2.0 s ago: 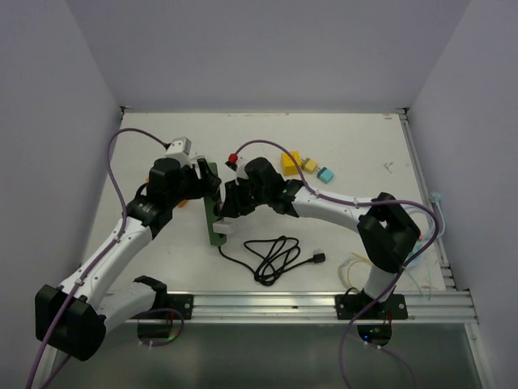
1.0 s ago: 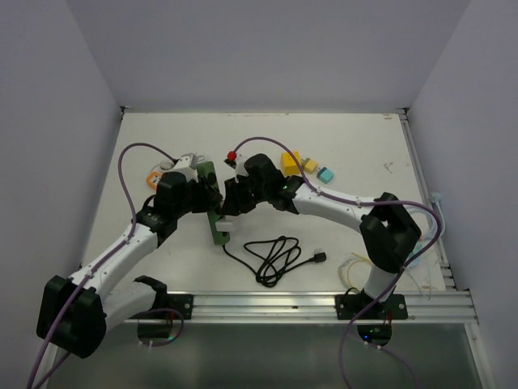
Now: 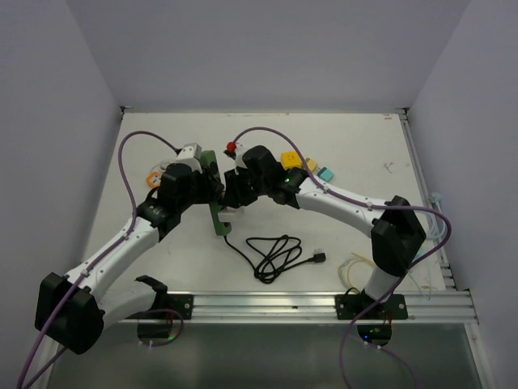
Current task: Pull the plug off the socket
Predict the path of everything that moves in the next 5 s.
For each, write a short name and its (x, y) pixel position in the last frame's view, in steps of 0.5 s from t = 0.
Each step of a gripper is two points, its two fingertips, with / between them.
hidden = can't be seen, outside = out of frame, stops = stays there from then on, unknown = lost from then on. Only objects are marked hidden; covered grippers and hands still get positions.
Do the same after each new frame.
green power strip: (215, 193) (203, 196) (198, 198) (201, 198) (203, 198) (205, 199) (207, 199) (210, 195) (212, 193) stops
black coiled power cord: (274, 258) (267, 253) stops
dusty pink plug adapter: (226, 195) (245, 178) (271, 176) (298, 178) (300, 182) hidden hidden hidden hidden hidden hidden
white plug adapter: (228, 215) (218, 217) (214, 219) (216, 218) (218, 218) (220, 220) (222, 219) (224, 216) (225, 215) stops
robot's left gripper: (212, 186)/(221, 185) (199, 187)/(208, 186) (195, 192)/(204, 191) (200, 191)/(208, 190) (201, 191)/(210, 191) (203, 192)/(211, 191) (206, 192)/(214, 192) (209, 188)/(217, 187) (211, 186)/(219, 186) stops
robot's right gripper: (224, 203)/(230, 199) (243, 187)/(249, 185) (259, 179)/(265, 178) (298, 180)/(304, 182) (292, 175)/(305, 183) (300, 176)/(320, 184) (254, 195)/(274, 190) (226, 212)/(245, 203) (221, 218)/(239, 208) (220, 219)/(235, 210) (223, 219)/(233, 212)

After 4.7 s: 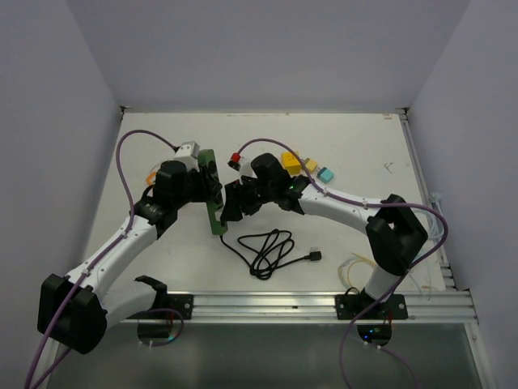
green power strip: (213, 192) (213, 190) (215, 187) (217, 182) (187, 194) (187, 191) (198, 196) (198, 185) (190, 158) (174, 123) (179, 133)
black coiled power cord: (267, 253) (268, 253) (269, 253) (271, 252) (251, 239) (243, 237) (251, 238) (252, 234) (247, 224) (233, 196) (241, 197)
white plug adapter: (227, 214) (228, 211) (232, 207) (237, 201) (278, 180) (306, 185) (316, 189) (320, 192) stops
robot's left gripper: (213, 185)/(221, 185) (211, 185)/(220, 185) (210, 181)/(218, 181) (210, 173)/(220, 173) (177, 181)/(187, 180) (182, 178)/(192, 178) (200, 185)/(209, 186) (201, 191)/(209, 191) (187, 153)/(195, 150) (164, 105)/(170, 100) (189, 136)/(194, 132)
robot's right gripper: (222, 219)/(233, 211) (223, 219)/(233, 212) (229, 214)/(237, 207) (237, 205)/(244, 197) (273, 185)/(284, 179) (298, 190)/(313, 188) (315, 192)/(330, 194) (308, 186)/(332, 190) (308, 177)/(334, 182) (309, 182)/(335, 186) (308, 188)/(333, 192)

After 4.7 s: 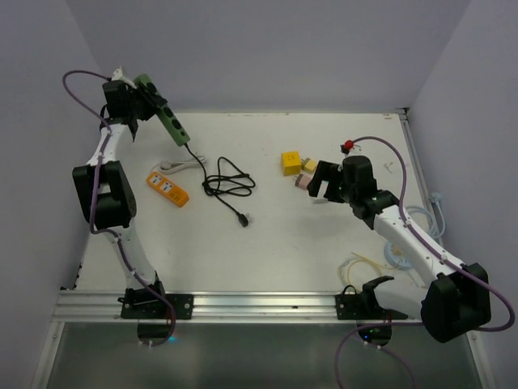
green power strip: (162, 110) (193, 152) (192, 156) (191, 159) (191, 159) (191, 158) (185, 156) (180, 156) stops
black coiled power cord: (226, 184) (255, 208) (254, 208) (254, 208) (252, 207) (234, 196) (200, 187) (191, 185) stops
orange power strip: (168, 189) (168, 189) (168, 189) (168, 189) (168, 189) (166, 189) (156, 192) (151, 193) stops
robot's left gripper: (162, 107)/(168, 102) (194, 148)/(200, 144) (173, 141)/(193, 132) (234, 173)/(257, 180) (265, 213)/(275, 223) (236, 195)/(241, 197) (195, 177)/(206, 177) (192, 162)/(215, 160) (195, 169)/(219, 168) stops
robot's right gripper: (309, 186)/(334, 190) (309, 191)/(335, 195) (329, 198)/(356, 207) (337, 198)/(364, 209) (341, 198)/(368, 211) (345, 201)/(372, 214) (365, 214)/(391, 230) (383, 222)/(406, 243) (388, 212)/(411, 233) (398, 223)/(418, 246) (397, 230)/(414, 252)

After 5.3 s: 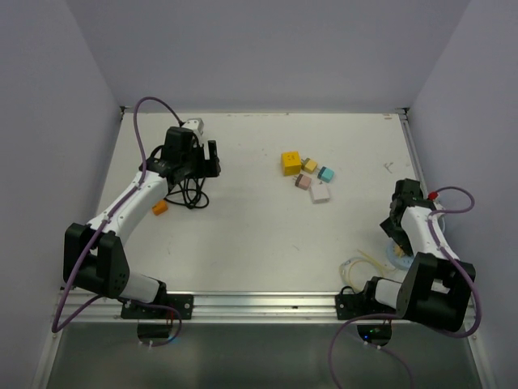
round light blue socket: (402, 254) (382, 237) (316, 226) (263, 231) (262, 227) (262, 227) (262, 227) (262, 227) (262, 227) (262, 227) (263, 223)
yellow plug with cable: (400, 250) (377, 231) hidden hidden hidden (255, 219) (255, 219) (255, 219) (255, 219) (255, 219) (255, 214)
robot's left gripper: (196, 170)/(220, 169) (199, 172)/(221, 172) (198, 178)/(221, 177) (197, 178)/(220, 178) (199, 177)/(223, 177) (206, 172)/(228, 174) (219, 201)/(239, 205) (233, 211)/(253, 211) (244, 209)/(266, 210) (248, 215)/(264, 217) (252, 220)/(261, 221)
robot's right gripper: (392, 236)/(408, 253) (373, 228)/(381, 232) (308, 219)/(316, 219) (246, 235)/(259, 229) (238, 224)/(261, 212) (256, 206)/(277, 200) (271, 201)/(286, 198) (273, 212)/(289, 211) (287, 204)/(304, 206) (291, 214)/(308, 216) (289, 214)/(306, 217)

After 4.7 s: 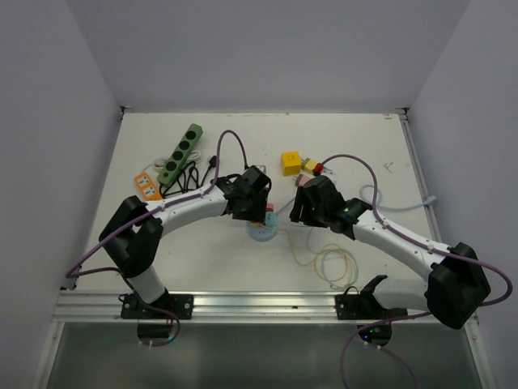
round light blue socket: (262, 227) (263, 219) (265, 207) (269, 194) (273, 190) (274, 187) (276, 186) (276, 186) (278, 185) (280, 186) (303, 198)
yellow plug with cable: (255, 219) (255, 210) (256, 199) (257, 188) (258, 186) (258, 184) (257, 184) (257, 185) (257, 186) (259, 187) (261, 182)
teal plug with cable: (270, 219) (270, 211) (270, 201) (272, 191) (273, 186) (274, 183) (274, 181) (274, 181) (275, 181) (277, 183) (296, 192)
bright pink plug: (264, 207) (265, 200) (266, 189) (267, 178) (268, 174) (267, 170) (266, 169) (265, 169) (265, 170) (267, 172) (290, 182)
robot's left gripper: (249, 218)/(263, 220) (252, 218)/(260, 219) (250, 199)/(258, 200) (256, 183)/(263, 184) (257, 185)/(264, 185) (258, 182)/(265, 181) (260, 182)/(266, 181) (261, 183)/(267, 180) stops
robot's right gripper: (291, 215)/(308, 218) (287, 212)/(305, 215) (295, 195)/(312, 198) (292, 197)/(309, 197) (278, 195)/(295, 194) (275, 197)/(291, 195) (271, 195)/(286, 194) (270, 194)/(282, 193) (272, 194)/(281, 193) (276, 195)/(282, 195) (294, 199)/(301, 201)

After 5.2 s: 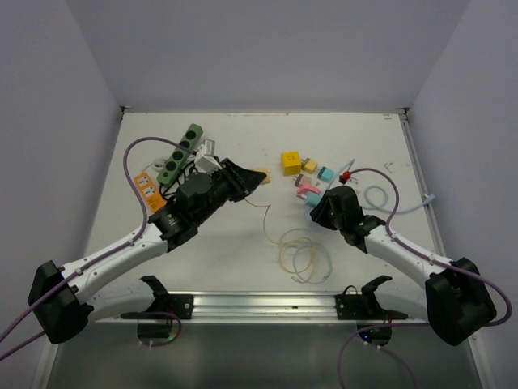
round light blue socket: (321, 207) (322, 187) (325, 186) (321, 189) (315, 193) (306, 194) (297, 194) (292, 194) (291, 194) (288, 194) (287, 201)
yellow plug with cable: (261, 176) (259, 178) (267, 181) (269, 186) (262, 186) (262, 186) (262, 186) hidden hidden hidden hidden
teal plug with cable: (312, 199) (317, 181) (320, 180) (316, 184) (309, 188) (301, 188) (292, 188) (286, 188) (285, 187) (283, 186) (283, 195)
bright pink plug: (308, 190) (310, 170) (313, 168) (308, 173) (300, 178) (293, 178) (285, 178) hidden hidden (277, 176) (275, 186)
robot's left gripper: (259, 176)/(264, 174) (255, 180)/(261, 178) (267, 179)/(272, 178) (260, 181)/(273, 179) (246, 165)/(266, 163) (261, 180)/(281, 174) (270, 186)/(285, 180) (272, 191)/(289, 183) (275, 188)/(288, 180) (281, 187)/(287, 184) (279, 197)/(285, 194)
robot's right gripper: (312, 213)/(319, 215) (315, 191)/(323, 193) (319, 194)/(326, 195) (315, 197)/(323, 198) (310, 201)/(318, 202) (300, 198)/(307, 198) (290, 201)/(298, 201) (286, 201)/(294, 201) (285, 201)/(292, 201) (282, 199)/(289, 199) (283, 208)/(290, 208)

